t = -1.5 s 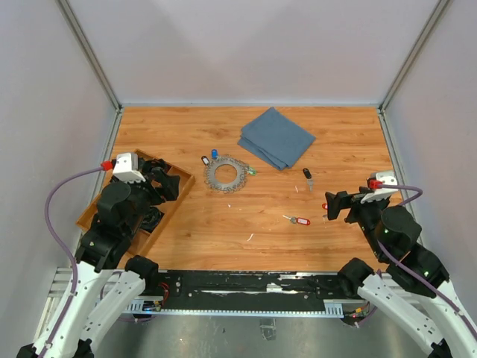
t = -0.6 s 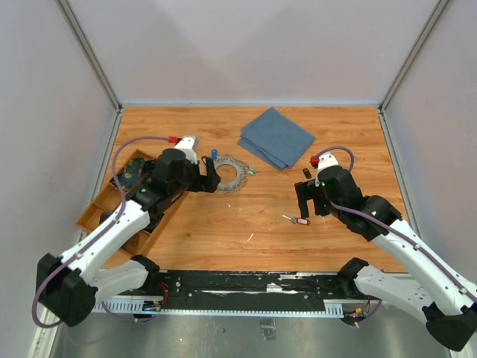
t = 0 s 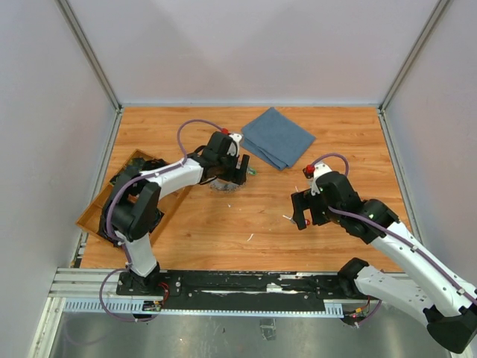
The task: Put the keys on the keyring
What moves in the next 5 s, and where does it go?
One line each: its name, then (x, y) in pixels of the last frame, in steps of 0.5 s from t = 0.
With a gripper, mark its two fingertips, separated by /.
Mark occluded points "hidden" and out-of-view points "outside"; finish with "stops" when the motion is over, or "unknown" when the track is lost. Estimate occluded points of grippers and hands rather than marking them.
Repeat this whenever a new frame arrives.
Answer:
large metal keyring disc with tags: (226, 174) (235, 189) (243, 204) (245, 209) (246, 210) (246, 211) (246, 211) (246, 211) (247, 210) (254, 205) (265, 197)
robot's left gripper: (227, 174)/(245, 180) (235, 181)/(252, 189) (249, 206)/(266, 217) (238, 177)/(257, 187) (200, 180)/(222, 188) (193, 188)/(215, 196) (193, 188)/(215, 195) (193, 188)/(215, 196) (192, 187)/(214, 195) (192, 178)/(216, 186) (204, 164)/(225, 175)
robot's right gripper: (295, 217)/(321, 208) (296, 220)/(321, 210) (297, 221)/(322, 212) (288, 221)/(311, 215) (265, 231)/(277, 226) (251, 225)/(257, 222) (250, 228)/(256, 225) (253, 229)/(254, 227) (255, 224)/(255, 224) (265, 204)/(266, 204) (271, 189)/(272, 188)

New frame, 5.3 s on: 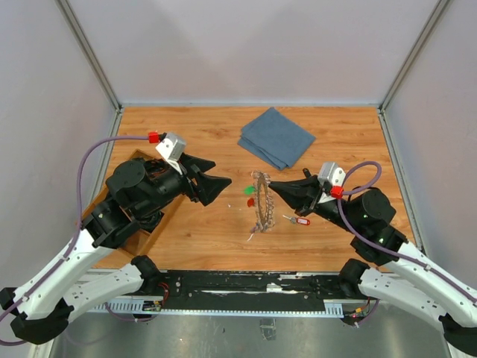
large metal keyring disc with tags: (262, 201) (257, 181) (258, 184) (257, 193) (255, 211) (266, 213) (254, 213) (248, 222) (260, 211) (253, 218) (249, 218)
robot's left gripper: (215, 164)/(231, 179) (218, 164)/(227, 177) (212, 163)/(222, 175) (220, 166)/(229, 179) (227, 167)/(236, 180) (226, 166)/(235, 179) (231, 168)/(240, 180) (237, 180)/(245, 190) (244, 187)/(250, 198) (247, 191)/(251, 204) (245, 193)/(249, 207)
robot's right gripper: (270, 183)/(270, 182) (269, 164)/(270, 163) (265, 174)/(266, 173) (265, 176)/(265, 176) (267, 175)/(267, 175) (264, 190)/(264, 190) (256, 199)/(256, 198) (256, 197)/(256, 196) (255, 196)/(256, 195) stops

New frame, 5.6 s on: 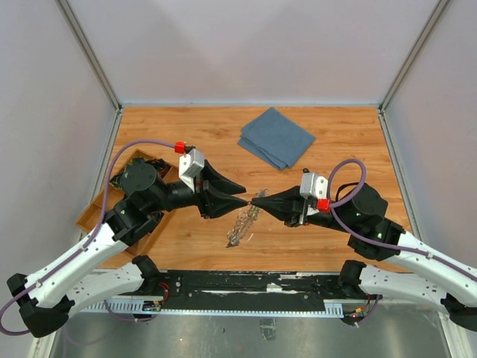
large metal keyring disc with tags: (246, 219) (256, 219) (248, 224) (240, 225) (235, 223) (237, 222) (239, 224) (237, 224) (250, 220) (247, 218) (259, 205)
robot's left gripper: (245, 191)/(247, 202) (249, 199)/(249, 205) (249, 203)/(249, 203) (240, 203)/(240, 203) (236, 206)/(236, 206) (238, 207)/(238, 207) (239, 208)/(239, 208) (239, 208)/(239, 208) (229, 192)/(230, 205) (230, 183)/(232, 192) (238, 182)/(240, 191)
robot's right gripper: (251, 200)/(252, 199) (249, 201)/(250, 200) (249, 201)/(250, 197) (259, 207)/(262, 192) (247, 213)/(248, 203) (247, 209)/(247, 202) (241, 210)/(241, 205) (240, 208)/(240, 208) (255, 201)/(255, 200) (254, 201)/(254, 201) (266, 188)/(266, 187)

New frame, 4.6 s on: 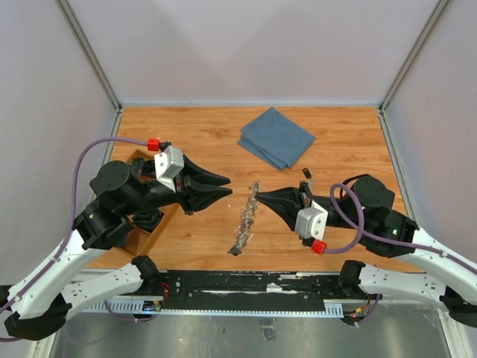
large metal keyring disc with tags: (246, 218) (262, 202) (268, 208) (258, 212) (261, 211) (267, 211) (253, 207) (259, 211) (262, 211) (260, 220) (263, 237)
robot's left gripper: (230, 182)/(232, 190) (241, 182)/(243, 190) (253, 188)/(255, 198) (261, 189)/(264, 198) (264, 193)/(265, 196) (264, 194)/(264, 194) (257, 190)/(257, 190) (253, 189)/(253, 189) (264, 194)/(264, 194) (259, 215)/(259, 215) (259, 220)/(259, 220)
robot's right gripper: (255, 196)/(255, 195) (264, 189)/(264, 189) (266, 192)/(266, 192) (265, 193)/(265, 193) (264, 194)/(264, 193) (265, 195)/(266, 190) (283, 181)/(291, 169) (298, 185)/(309, 181) (297, 189)/(308, 187) (296, 189)/(307, 186) (294, 192)/(305, 188)

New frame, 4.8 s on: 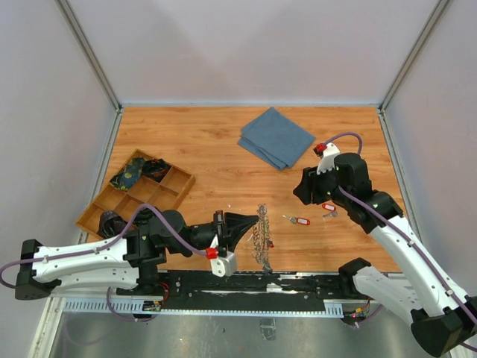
large metal keyring disc with tags: (262, 237) (264, 236) (257, 228) (255, 223) (255, 218) (254, 209) (260, 218) (258, 214) (256, 208) (258, 215) (257, 207)
robot's left gripper: (258, 219)/(258, 219) (259, 219)/(259, 219) (260, 222)/(260, 222) (260, 221)/(260, 221) (258, 215)/(258, 215) (258, 199)/(258, 199) stops
robot's right gripper: (295, 191)/(306, 187) (293, 193)/(304, 189) (291, 192)/(301, 185) (290, 189)/(299, 180) (289, 190)/(297, 181) (296, 189)/(307, 186) (313, 207)/(322, 210) (332, 213)/(342, 217) (337, 209)/(343, 212) (335, 209)/(339, 211) (335, 211)/(338, 213)

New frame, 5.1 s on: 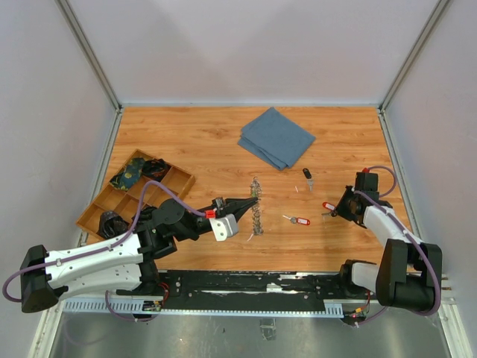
large metal keyring disc with tags: (256, 206) (256, 215) (258, 208) (256, 197) (241, 204) (237, 206) stops
key with red tag: (329, 210) (328, 207) (315, 192) (278, 202) (289, 206) (282, 218) (275, 230) (272, 235) stops
robot's left gripper: (257, 200)/(257, 200) (258, 199)/(258, 199) (260, 189)/(260, 189) (254, 185)/(254, 185) (242, 187)/(242, 187) (240, 192)/(240, 192) (232, 190)/(232, 190) stops
robot's right gripper: (335, 211)/(338, 213) (336, 210)/(336, 210) (319, 192)/(320, 192) (287, 198)/(288, 198) (293, 204)/(294, 203) (284, 226)/(284, 226) (277, 234)/(280, 232) (275, 231)/(282, 228) (277, 233)/(283, 232) (275, 231)/(279, 230) (275, 231)/(279, 230)

